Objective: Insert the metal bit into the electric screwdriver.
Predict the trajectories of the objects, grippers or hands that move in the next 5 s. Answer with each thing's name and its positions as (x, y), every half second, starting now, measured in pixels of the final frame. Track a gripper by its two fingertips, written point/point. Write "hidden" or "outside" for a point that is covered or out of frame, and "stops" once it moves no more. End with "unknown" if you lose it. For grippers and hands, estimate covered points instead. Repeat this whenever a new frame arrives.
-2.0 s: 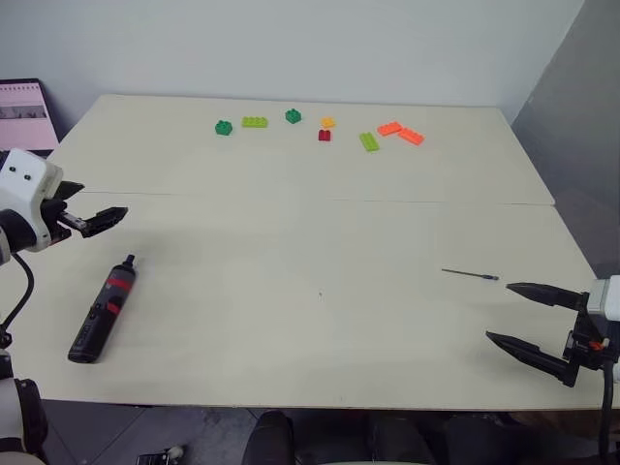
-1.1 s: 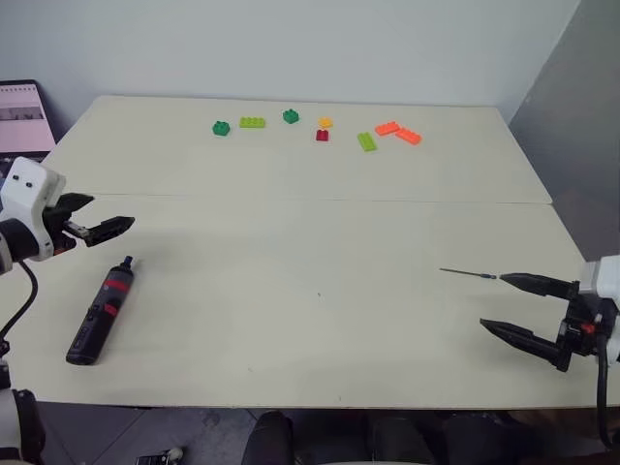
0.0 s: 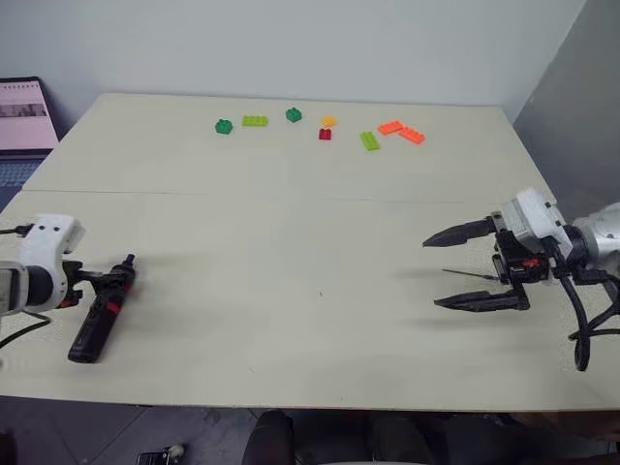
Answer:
black electric screwdriver: (103, 313) (103, 313) (103, 313) (103, 313) (103, 313) (103, 313) (115, 302) (175, 248) (306, 204) (342, 203) (340, 215)
left gripper: (83, 264)/(130, 277) (109, 256)/(153, 268) (112, 254)/(153, 267) (112, 254)/(153, 266) (114, 254)/(154, 267) (119, 257)/(154, 270) (137, 254)/(152, 264) (197, 207)/(207, 216) (323, 164)/(335, 178) (354, 165)/(367, 181) (349, 179)/(362, 196)
right gripper: (422, 244)/(434, 302) (411, 241)/(430, 299) (402, 227)/(419, 287) (401, 213)/(416, 276) (401, 216)/(416, 279) (401, 217)/(417, 280) (405, 216)/(418, 278) (424, 213)/(427, 270) (441, 236)/(431, 288) (451, 232)/(432, 282) (444, 230)/(422, 281)

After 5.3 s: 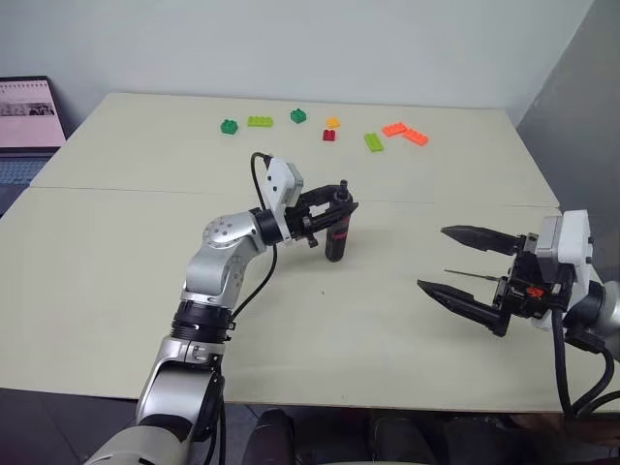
thin metal bit: (475, 275) (475, 275) (475, 275) (471, 274) (467, 269) (443, 209) (424, 140) (403, 108) (369, 109) (351, 124) (350, 122)
left gripper: (346, 187)/(358, 204) (354, 189)/(366, 206) (356, 190)/(369, 207) (354, 191)/(366, 208) (352, 191)/(364, 208) (348, 177)/(362, 192) (345, 173)/(361, 186) stops
right gripper: (441, 230)/(417, 281) (473, 252)/(460, 293) (483, 261)/(481, 291) (480, 265)/(478, 287) (479, 265)/(478, 275) (450, 215)/(450, 220) (423, 156)/(421, 161) (398, 126)/(394, 132) (365, 127)/(361, 132) (349, 140)/(345, 145) (347, 138)/(343, 143)

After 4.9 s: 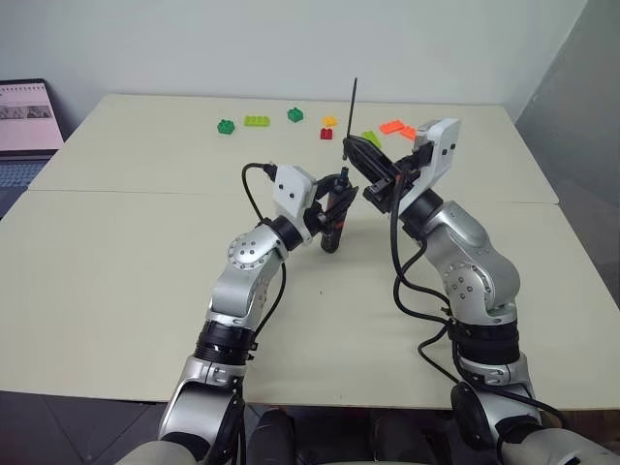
thin metal bit: (350, 120) (350, 129) (350, 135) (347, 136) (347, 132) (352, 132) (353, 134) (352, 133) (352, 132) (349, 130) (353, 121)

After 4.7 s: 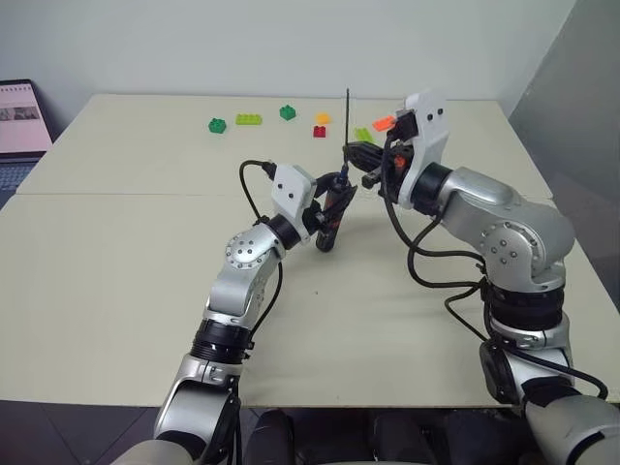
thin metal bit: (347, 128) (359, 114) (357, 113) (350, 118) (346, 122) (346, 124) (344, 126) (343, 127) (347, 128) stops
right gripper: (346, 143)/(343, 149) (356, 130)/(353, 135) (353, 129)/(350, 134) (346, 134)/(343, 139) (343, 137)/(340, 142) (343, 138)/(340, 143) (340, 140)/(337, 145) (340, 142)/(336, 147) (343, 142)/(339, 147) stops

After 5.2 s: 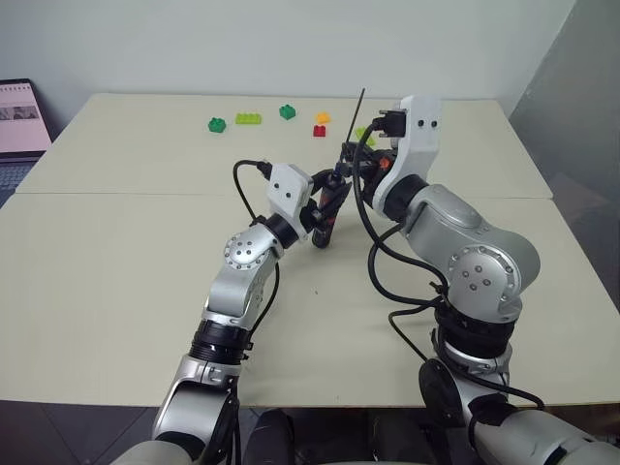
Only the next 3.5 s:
black electric screwdriver: (329, 206) (329, 206) (329, 206) (329, 206) (320, 181) (311, 174) (305, 204) (304, 219)
thin metal bit: (351, 127) (351, 129) (349, 136) (348, 136) (347, 113) (352, 124) (366, 196) (377, 235)
left gripper: (334, 170)/(352, 182) (334, 170)/(352, 183) (335, 171)/(353, 183) (335, 171)/(353, 183) (327, 147)/(346, 162) (324, 149)/(341, 165) (333, 197)/(342, 213) (339, 218)/(349, 244)
right gripper: (345, 142)/(342, 147) (345, 144)/(342, 149) (345, 149)/(341, 154) (344, 149)/(340, 154) (385, 149)/(363, 172) (416, 164)/(385, 202) (425, 201)/(401, 246) (432, 223)/(413, 271)

